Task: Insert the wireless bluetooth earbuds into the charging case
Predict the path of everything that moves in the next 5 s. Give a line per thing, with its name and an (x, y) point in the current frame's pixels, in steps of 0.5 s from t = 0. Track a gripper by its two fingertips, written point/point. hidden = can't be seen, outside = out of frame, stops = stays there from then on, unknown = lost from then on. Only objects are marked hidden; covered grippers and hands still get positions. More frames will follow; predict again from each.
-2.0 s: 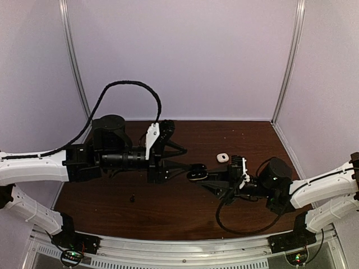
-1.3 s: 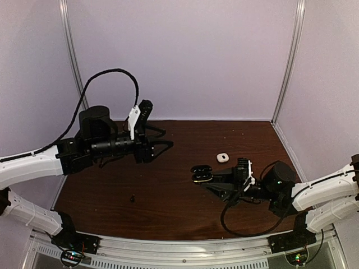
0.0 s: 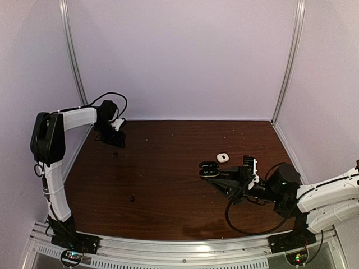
black charging case: (209, 170) (208, 171) (207, 171) (206, 172) (211, 170) (217, 167) (217, 168) stops
black earbud: (115, 154) (115, 155) (115, 155) (118, 156) (141, 172) (157, 197) (150, 209) (149, 214) hidden hidden hidden
left gripper: (119, 147)/(125, 146) (118, 150)/(123, 149) (116, 152)/(121, 152) (117, 155)/(121, 155) (140, 172)/(144, 172) (156, 197)/(161, 198) (150, 209)/(155, 210) (148, 214)/(154, 215) (148, 216)/(153, 216) (148, 216)/(151, 216) (149, 207)/(152, 207)
right gripper: (209, 171)/(206, 180) (208, 172)/(206, 180) (207, 173)/(205, 181) (206, 173)/(204, 182) (210, 171)/(208, 180) (216, 169)/(213, 178) (217, 169)/(214, 178) stops

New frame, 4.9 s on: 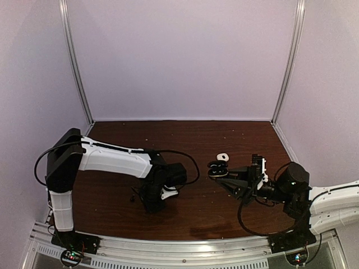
black charging case: (218, 169) (218, 172) (214, 172) (204, 172) (202, 172) (201, 172) (200, 173) (200, 174) (200, 176) (200, 180) (200, 183)
black earbud: hidden hidden (164, 152) (174, 154) (182, 165) (191, 174) (193, 175) (195, 176) (196, 178) (196, 182) (196, 185)
left gripper: (148, 212)/(151, 212) (153, 185)/(155, 185) (166, 147)/(165, 150) (175, 148)/(175, 152) (183, 160)/(183, 164) (192, 169)/(191, 173) (194, 170)/(193, 174) (196, 172)/(195, 175) (197, 174)/(196, 177) (197, 178)/(196, 181) (198, 182)/(196, 185)
right gripper: (217, 171)/(215, 179) (218, 173)/(215, 182) (215, 173)/(212, 180) (204, 173)/(202, 182) (202, 174)/(201, 182) (202, 173)/(200, 182) (201, 174)/(200, 182) (201, 175)/(199, 183) (201, 177)/(199, 186) (200, 181)/(199, 190) (200, 184)/(199, 193)

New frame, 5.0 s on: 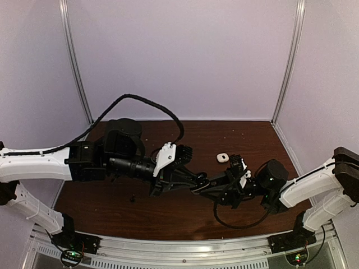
black charging case: (200, 183) (200, 184) (199, 182) (197, 180) (198, 179) (201, 177) (203, 175) (202, 175) (201, 175) (202, 175) (206, 176)
black earbud: (196, 185) (196, 187) (196, 187) hidden hidden hidden hidden hidden hidden (197, 178) hidden
left gripper: (198, 182)/(196, 185) (198, 184)/(196, 187) (198, 180)/(196, 191) (199, 176)/(196, 195) (197, 173)/(195, 192) (190, 167)/(191, 185) (186, 162)/(190, 179) (189, 159)/(193, 175) (192, 156)/(196, 170) (184, 149)/(190, 161) (161, 138)/(169, 147)
right gripper: (200, 184)/(199, 193) (200, 185)/(199, 194) (200, 184)/(199, 192) (198, 182)/(197, 190) (199, 179)/(197, 188) (202, 176)/(200, 184) (203, 174)/(202, 182) (203, 174)/(201, 183) (202, 175)/(200, 184) (203, 176)/(201, 185) (206, 176)/(204, 185)

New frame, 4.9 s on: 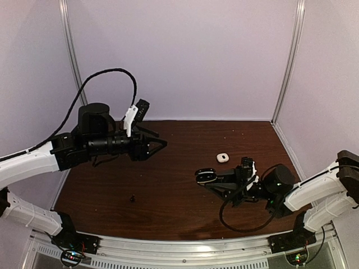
left gripper: (159, 135)/(167, 143) (178, 163)/(184, 176) (197, 160)/(201, 174) (201, 160)/(205, 172) (199, 156)/(205, 169) (190, 148)/(198, 161) (145, 149)/(155, 155) (133, 189)/(137, 192) (129, 195)/(133, 197) (131, 198)/(135, 200) (136, 197)/(141, 199)

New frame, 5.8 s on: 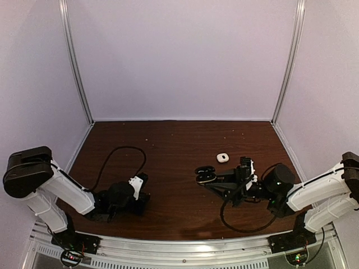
black charging case: (205, 175) (208, 174) (209, 174) (209, 174) (209, 174) (209, 174) (209, 174) (208, 180) (204, 186) (200, 185) hidden
black earbud: (202, 178) (205, 177) (206, 177) (206, 177) (206, 177) (206, 177) (206, 177) (204, 183) (201, 189) hidden hidden
black earbud: (148, 196) (165, 199) (171, 201) (171, 200) (172, 200) (172, 201) (171, 187) (167, 175) (173, 175) hidden hidden
left gripper: (146, 194)/(150, 197) (164, 198)/(168, 205) (168, 200)/(172, 205) (168, 199)/(170, 203) (170, 199)/(171, 202) (171, 199)/(171, 202) (170, 184)/(170, 187) (166, 173)/(166, 176) (172, 173)/(172, 175) (190, 180)/(190, 183) (195, 184)/(195, 187)
right gripper: (206, 176)/(204, 185) (209, 175)/(207, 184) (210, 175)/(208, 184) (210, 175)/(208, 184) (210, 175)/(208, 184) (210, 175)/(208, 184) (210, 175)/(208, 184) (208, 181)/(207, 190) (205, 187)/(204, 196) (200, 186)/(200, 194) (197, 186)/(196, 195)

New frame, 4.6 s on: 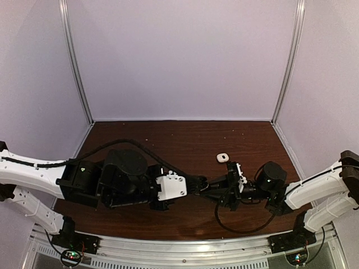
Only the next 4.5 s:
black charging case: (199, 185) hidden hidden (191, 187) (191, 187) (192, 187) (193, 186) (194, 183) stops
left gripper: (195, 183)/(195, 186) (195, 184)/(195, 187) (195, 185)/(195, 188) (195, 186)/(195, 189) (195, 186)/(195, 190) (195, 186)/(195, 191) (198, 180)/(195, 197) (199, 175)/(196, 197) (177, 144)/(186, 163) (191, 162)/(200, 178)
right gripper: (199, 186)/(199, 194) (196, 187)/(195, 195) (194, 187)/(193, 196) (192, 188)/(191, 196) (192, 188)/(191, 197) (192, 188)/(192, 197) (193, 187)/(193, 196) (195, 184)/(195, 193) stops

